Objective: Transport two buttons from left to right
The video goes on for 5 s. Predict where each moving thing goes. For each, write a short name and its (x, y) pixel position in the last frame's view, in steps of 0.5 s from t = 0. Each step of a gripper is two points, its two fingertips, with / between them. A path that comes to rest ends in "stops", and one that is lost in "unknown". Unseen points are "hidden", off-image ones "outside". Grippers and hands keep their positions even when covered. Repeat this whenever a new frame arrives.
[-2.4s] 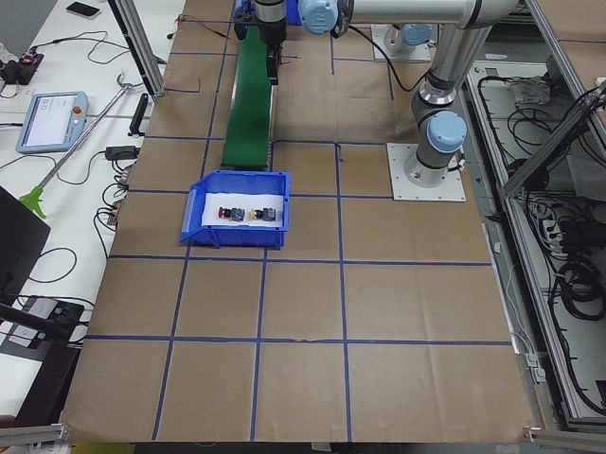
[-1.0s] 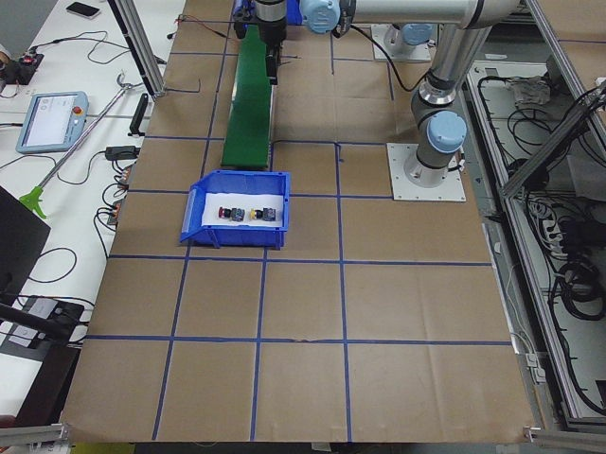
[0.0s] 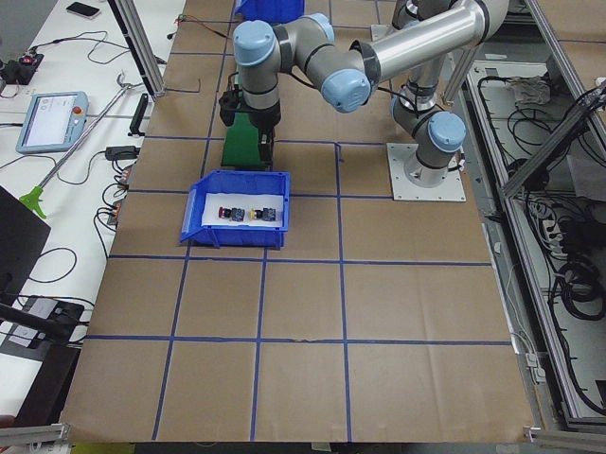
yellow push button: (263, 215) (263, 215) (263, 215) (263, 215) (263, 215) (263, 215) (262, 211) (255, 196) (248, 182) (245, 168) (247, 155)
robot's left gripper: (269, 163)/(271, 137) (258, 195)/(260, 168) (246, 201)/(249, 176) (247, 212)/(250, 187) (257, 222)/(259, 198) (260, 226)/(262, 204) (261, 221)/(261, 211) (259, 215)/(259, 205) (249, 198)/(250, 187) (238, 163)/(240, 153) (243, 131)/(244, 122)

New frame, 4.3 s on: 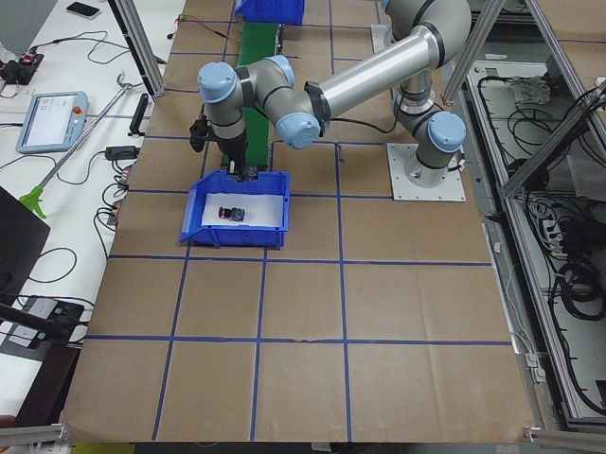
yellow push button: (244, 173) (246, 160) (248, 147) (250, 135) (251, 133) (252, 131) (252, 127) (252, 122) (253, 117) hidden hidden
robot's left gripper: (241, 180)/(243, 169) (239, 140)/(241, 131) (245, 134)/(246, 126) (247, 141)/(248, 133) (246, 144)/(248, 131) (240, 136)/(243, 118) (239, 114)/(243, 95) (236, 137)/(240, 115) (236, 177)/(242, 153) (231, 195)/(237, 171) (229, 210)/(235, 186)

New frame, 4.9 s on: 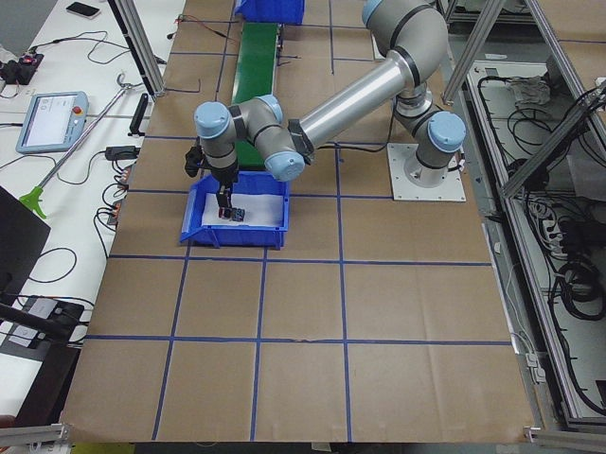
red push button: (231, 214) (231, 214) (231, 214) (231, 213) (229, 209) (226, 204) (226, 190) (227, 167) (228, 144) (233, 137) (239, 137)
robot's left gripper: (229, 207)/(235, 183) (229, 217)/(234, 193) (231, 223)/(236, 200) (232, 223)/(236, 204) (230, 220)/(232, 209) (225, 215)/(228, 204) (228, 194)/(230, 183) (232, 181)/(233, 169) (230, 154)/(230, 144) (237, 135)/(236, 126) (241, 143)/(240, 134)
robot's right gripper: outside (285, 1)/outside outside outside outside outside outside outside outside (276, 6)/outside (269, 15)/(270, 3)

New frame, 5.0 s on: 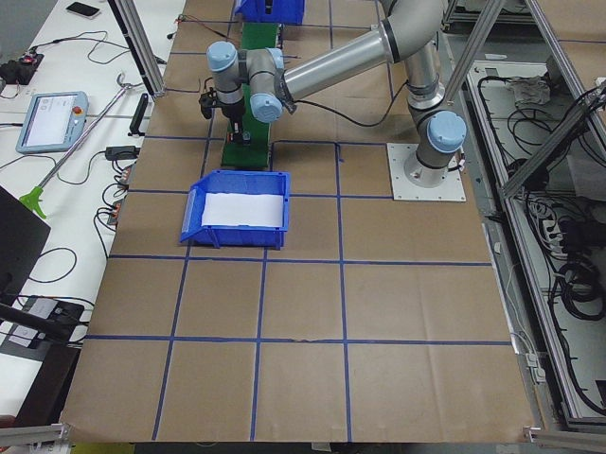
red push button: (240, 137) (241, 134) (243, 131) (244, 127) (245, 123) (245, 118) (246, 114) (246, 109) (246, 105) (247, 101) (247, 97)
robot's left gripper: (241, 143)/(240, 135) (241, 143)/(240, 126) (240, 126)/(239, 107) (263, 99)/(262, 79) (278, 84)/(277, 64) stops
robot's right gripper: (269, 16)/(269, 4) (265, 23)/(266, 12) (261, 28)/(262, 19) (264, 35)/(266, 26) (259, 39)/(263, 29) (257, 46)/(261, 35) (259, 51)/(263, 41) (261, 48)/(263, 41) (258, 22)/(260, 16) outside outside

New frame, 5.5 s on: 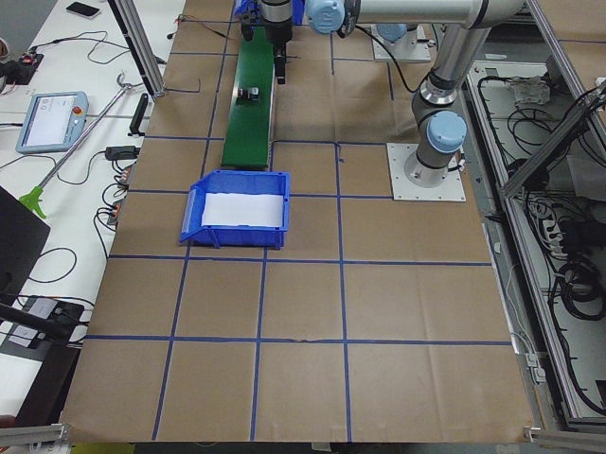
red push button: (248, 94) (249, 90) (249, 86) (249, 82) (250, 79) (251, 75) (251, 72) (251, 69) (252, 65) (252, 62) (252, 58)
robot's right gripper: outside (282, 4)/outside (285, 9)/(283, 3) (285, 7)/outside outside outside outside (261, 8)/outside (261, 19)/(264, 9) (256, 30)/(260, 20) (255, 38)/(258, 28)

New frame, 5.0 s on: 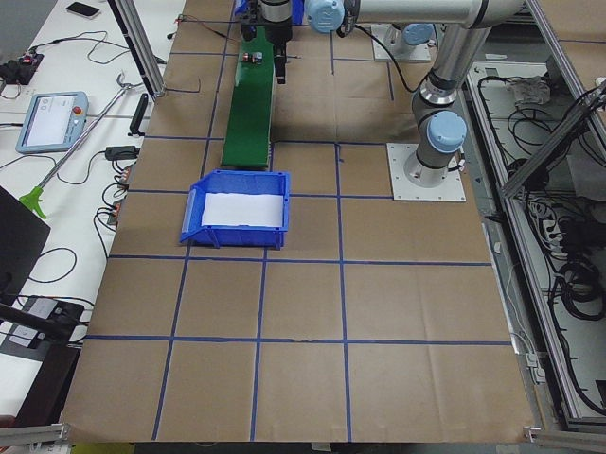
robot's right gripper: (255, 39)/(258, 29) (251, 51)/(254, 40) (254, 59)/(258, 49) (259, 55)/(260, 49) (260, 22)/(261, 16) outside outside outside outside (264, 6)/(264, 2) (263, 7)/outside

